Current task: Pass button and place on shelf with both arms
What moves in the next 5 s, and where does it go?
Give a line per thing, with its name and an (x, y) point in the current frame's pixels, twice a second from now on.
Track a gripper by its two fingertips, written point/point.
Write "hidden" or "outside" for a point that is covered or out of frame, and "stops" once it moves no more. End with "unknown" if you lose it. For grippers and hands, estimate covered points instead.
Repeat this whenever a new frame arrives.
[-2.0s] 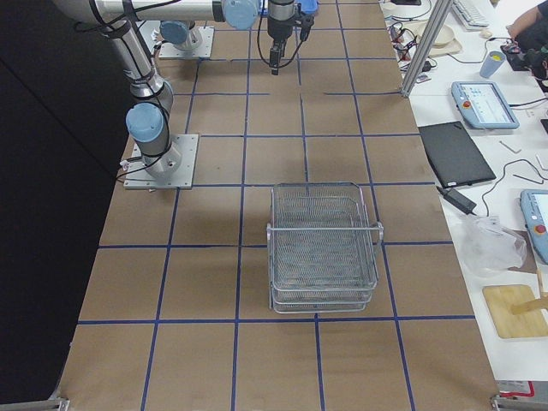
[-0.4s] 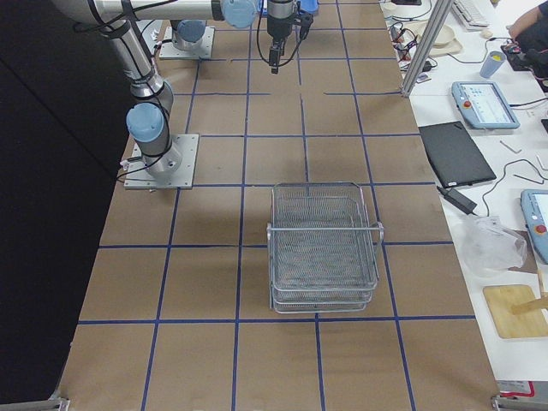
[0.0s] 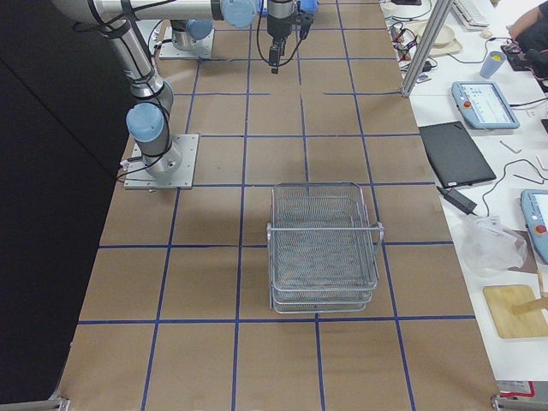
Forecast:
robot's left gripper: outside outside outside outside outside outside outside (284, 4)/outside (284, 8)/(284, 1) (281, 16)/(281, 9) (279, 18)/(279, 11)
robot's right gripper: (281, 56)/(275, 73) (283, 56)/(276, 73) (282, 55)/(274, 72) (288, 40)/(271, 57) (292, 32)/(272, 46) (291, 24)/(268, 33) (293, 20)/(270, 28) (295, 24)/(271, 29) (298, 27)/(273, 29) (296, 30)/(272, 30) (290, 34)/(266, 35)

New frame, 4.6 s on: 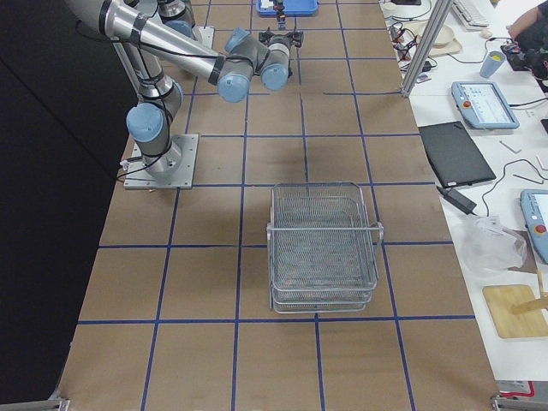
robot's right gripper: (295, 30)/(271, 30) (289, 35)/(265, 36) (291, 29)/(267, 31) (287, 28)/(263, 32) (287, 29)/(263, 32) (293, 28)/(269, 29) (289, 28)/(266, 29) (286, 26)/(263, 27) (284, 26)/(264, 27) (279, 26)/(269, 26) (278, 25)/(270, 26)

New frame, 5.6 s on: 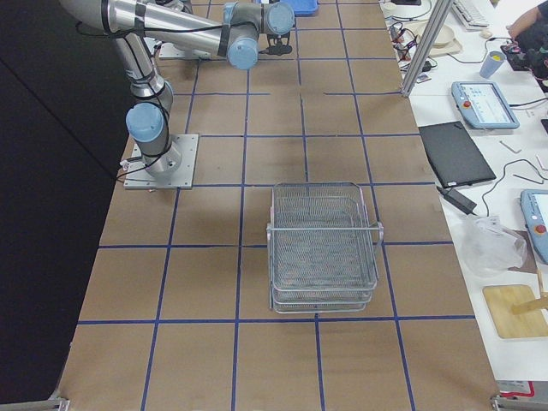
red-capped push button: hidden hidden hidden (276, 120) (291, 146) (308, 175) (317, 192) (315, 196) stops
robot's left gripper: (276, 20)/(278, 6) (286, 14)/(289, 3) outside outside outside stops
robot's right gripper: (280, 27)/(272, 28) (285, 47)/(277, 50) (290, 75)/(283, 81) (280, 116)/(277, 123) (302, 158)/(300, 166) (318, 178)/(318, 186) (320, 189)/(319, 197) (320, 180)/(319, 202) (309, 124)/(308, 148) (289, 63)/(284, 81) (271, 54)/(267, 70)

